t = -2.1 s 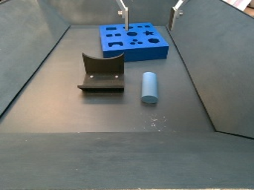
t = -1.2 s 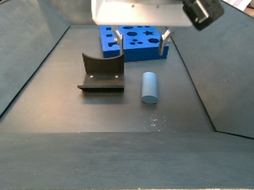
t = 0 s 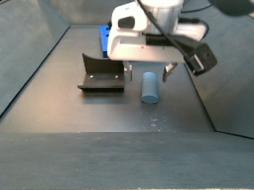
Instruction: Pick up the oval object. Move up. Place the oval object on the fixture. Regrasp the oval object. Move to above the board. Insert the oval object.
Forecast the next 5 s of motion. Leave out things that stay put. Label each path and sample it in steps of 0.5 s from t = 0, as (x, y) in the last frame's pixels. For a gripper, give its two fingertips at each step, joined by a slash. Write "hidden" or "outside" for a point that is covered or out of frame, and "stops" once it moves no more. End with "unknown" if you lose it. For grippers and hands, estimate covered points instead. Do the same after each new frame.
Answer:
light blue oval peg: (150, 88) (150, 88) (150, 88) (151, 88) (153, 88) (153, 86) (153, 82) (155, 71) (157, 55) (162, 34) (150, 22)
gripper: (132, 79)/(161, 80) (134, 86)/(162, 87) (136, 88)/(164, 90) (143, 90)/(161, 91) (146, 90)/(159, 91) (146, 89)/(158, 90) (145, 86)/(158, 86) (147, 74)/(161, 75) (148, 59)/(163, 60) (151, 39)/(168, 40) (139, 25)/(155, 27)

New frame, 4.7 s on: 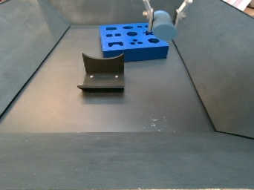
light blue oval peg: (164, 25) (142, 19) (125, 17) (114, 16) (101, 21) (101, 31) (102, 45) hidden hidden (102, 69) (102, 69)
gripper: (152, 29)/(169, 30) (132, 23)/(148, 25) (117, 21)/(132, 23) (106, 20)/(121, 23) (94, 25)/(111, 26) (92, 25)/(109, 24) (95, 45)/(110, 44) (95, 68)/(109, 68) (95, 70)/(108, 70) (85, 60)/(115, 60) (81, 38)/(114, 38)

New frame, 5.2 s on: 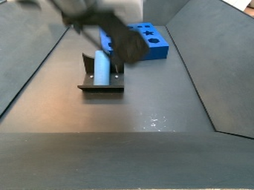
gripper: (80, 31)/(114, 31) (83, 7)/(116, 5) (84, 7)/(116, 4) (83, 9)/(117, 6) (83, 7)/(118, 5) (83, 6)/(119, 4) (83, 5)/(119, 3) (86, 21)/(121, 18) (90, 44)/(121, 41) (91, 60)/(120, 57) (91, 65)/(119, 63)

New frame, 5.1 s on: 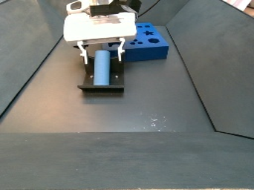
light blue oval peg: (102, 69) (106, 54) (109, 32) (114, 15) (122, 0) hidden hidden hidden hidden hidden (130, 0)
gripper: (91, 65)/(119, 63) (100, 52)/(114, 51) (103, 28)/(117, 27) (104, 5)/(119, 4) outside outside outside outside outside outside outside

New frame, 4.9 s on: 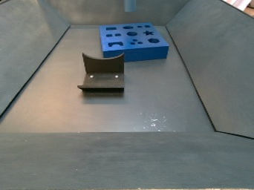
light blue oval peg: (130, 0) (128, 2) (128, 9) (128, 12) (128, 13) (129, 14) (129, 14) (129, 14) (129, 14) (129, 15) (127, 18)
gripper: outside outside (123, 6)/(132, 6) (123, 9)/(133, 8) (124, 10)/(133, 9) (124, 12)/(133, 11) (124, 12)/(133, 11) (124, 12)/(133, 11) (125, 11)/(134, 11) (125, 12)/(133, 11) (122, 16)/(131, 15)

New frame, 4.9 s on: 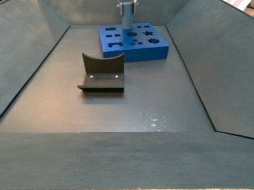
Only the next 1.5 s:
light blue oval peg: (127, 16) (127, 23) (129, 25) (131, 27)
gripper: (123, 14)/(132, 13) (122, 21)/(131, 20) (124, 25)/(132, 24) (127, 25)/(135, 24)

